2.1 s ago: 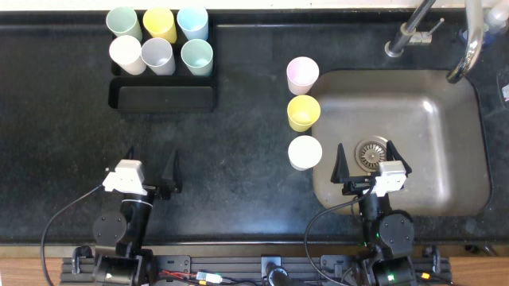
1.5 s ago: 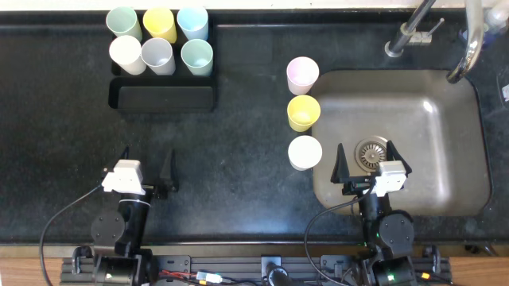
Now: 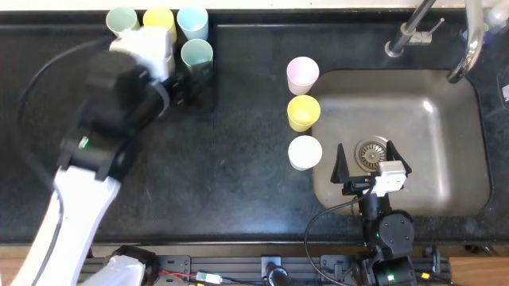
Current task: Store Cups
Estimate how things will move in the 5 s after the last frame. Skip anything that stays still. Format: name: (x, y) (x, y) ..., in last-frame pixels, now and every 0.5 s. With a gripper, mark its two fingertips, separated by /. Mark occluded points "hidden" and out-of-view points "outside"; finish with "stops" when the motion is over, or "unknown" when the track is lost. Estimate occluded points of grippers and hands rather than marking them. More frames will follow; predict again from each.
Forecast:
pink cup: (302, 75) (303, 75) (303, 75) (299, 69) (280, 38) (235, 46) (183, 64) (132, 82) (122, 86) stops
left gripper: (177, 49)/(210, 67) (216, 54)/(241, 69) (255, 59)/(271, 71) (283, 58)/(292, 66) (266, 30)/(271, 34) (221, 41)/(225, 43) (170, 60)/(174, 63) (118, 80)/(123, 82) (102, 80)/(117, 85) (94, 75)/(122, 85) (226, 85)/(248, 101)

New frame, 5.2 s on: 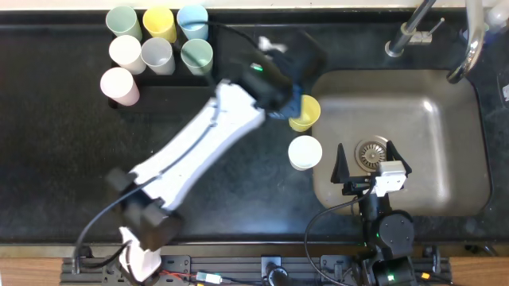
yellow cup: (303, 113) (303, 113) (304, 112) (261, 87) (177, 65) (152, 86) (158, 86) stops
left gripper: (279, 88)/(299, 108) (290, 100)/(306, 118) (293, 102)/(303, 113) (249, 80)/(254, 83) (163, 61)/(168, 63) (140, 84)/(144, 85) (142, 83)/(154, 87) (126, 57)/(157, 63) (94, 21)/(146, 25) (90, 96)/(142, 95) (118, 137)/(165, 139)

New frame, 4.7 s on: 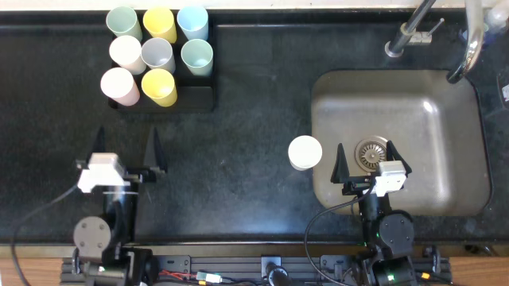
white cup: (305, 153) (305, 153) (305, 153) (305, 153) (305, 153) (305, 153) (305, 152) (306, 150) (281, 135) (240, 110) (198, 86)
left gripper: (102, 126)/(154, 126) (128, 145)/(173, 149) stops
right gripper: (340, 143)/(389, 141) (340, 143)/(389, 141) (340, 143)/(389, 141) (340, 143)/(389, 140) (341, 133)/(392, 129) (329, 140)/(379, 136) (313, 150)/(350, 146) (315, 149)/(331, 147) (291, 134)/(298, 132) (249, 109)/(255, 106) (207, 84)/(213, 81)

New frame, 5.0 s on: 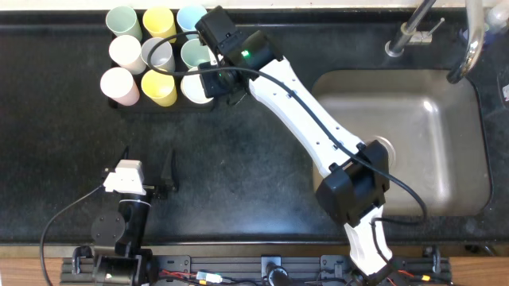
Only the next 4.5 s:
right gripper: (207, 84)/(213, 81) (207, 75)/(223, 67) (208, 65)/(233, 53) (208, 56)/(243, 40) (328, 74)/(390, 61) (335, 131)/(391, 117) (333, 147)/(384, 137) (335, 146)/(384, 139) stops

